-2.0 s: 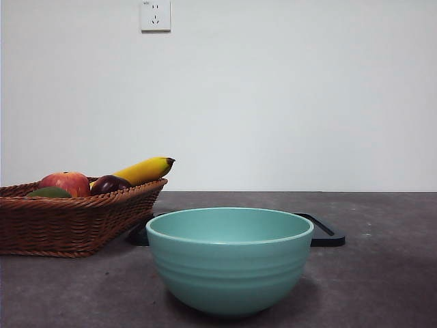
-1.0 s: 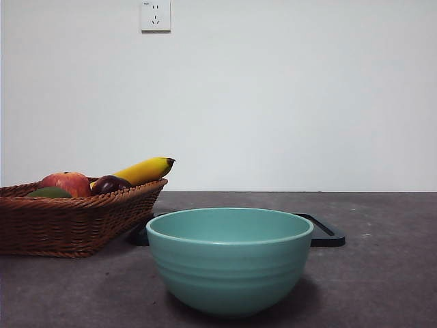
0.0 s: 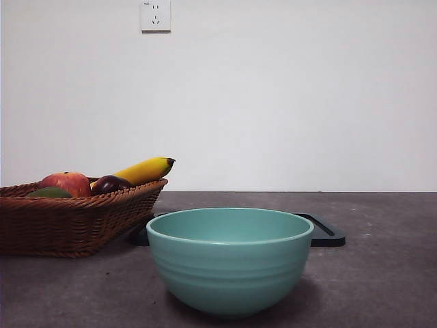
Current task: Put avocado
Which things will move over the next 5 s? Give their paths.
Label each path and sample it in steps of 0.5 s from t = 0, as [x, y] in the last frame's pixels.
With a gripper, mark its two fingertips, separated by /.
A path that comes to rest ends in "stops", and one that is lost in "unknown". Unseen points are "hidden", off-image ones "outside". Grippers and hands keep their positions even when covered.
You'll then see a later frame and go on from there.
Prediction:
green avocado: [50, 206] [50, 206] [50, 206] [50, 206] [50, 206] [49, 205] [45, 203] [79, 145] [141, 95] [196, 152] [219, 228]
left gripper: outside outside [0, 68]/[28, 54] [10, 143]/[56, 135] [24, 198]/[76, 192] [32, 219]/[84, 214] [29, 218]/[78, 213] [60, 153]/[111, 151] [122, 104]/[178, 95] [181, 160]/[241, 152] [205, 235]/[264, 238]

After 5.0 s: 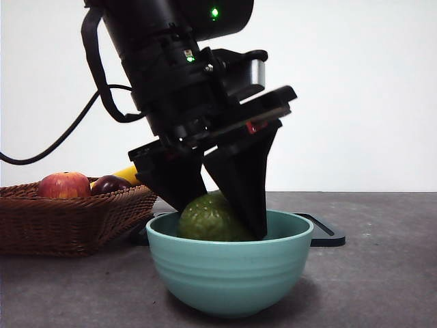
green avocado: [218, 227] [236, 252] [236, 253] [236, 253] [236, 253] [236, 253] [236, 253] [239, 252] [232, 150] [236, 188] [233, 206]
teal bowl: [229, 260] [229, 260] [229, 260] [229, 260] [229, 260] [229, 260] [229, 260] [233, 260] [231, 153] [234, 192] [233, 208]
left gripper: [205, 234]/[264, 238] [217, 244]/[275, 248] [200, 136]/[250, 119] [87, 65]/[134, 38] [2, 41]/[28, 12] [0, 48]/[9, 18] [0, 47]/[9, 17] [0, 46]/[11, 17] [0, 46]/[12, 16] stops
right gripper: outside outside outside [382, 0]/[414, 40] [351, 36]/[387, 83] [293, 125]/[330, 156] [269, 211]/[291, 214] [268, 233]/[276, 230] [264, 139]/[273, 139] [261, 180]/[269, 179] [256, 189]/[272, 193]

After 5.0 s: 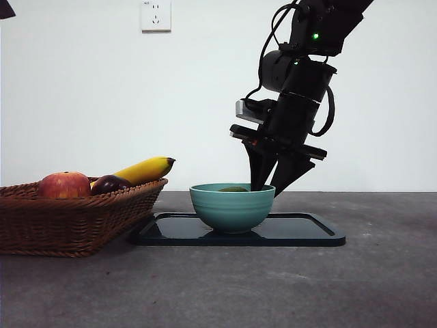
right gripper: [255, 195]/[270, 199] [283, 49]/[302, 55] outside [372, 0]/[393, 14] [373, 0]/[393, 7] [374, 0]/[393, 3] stops

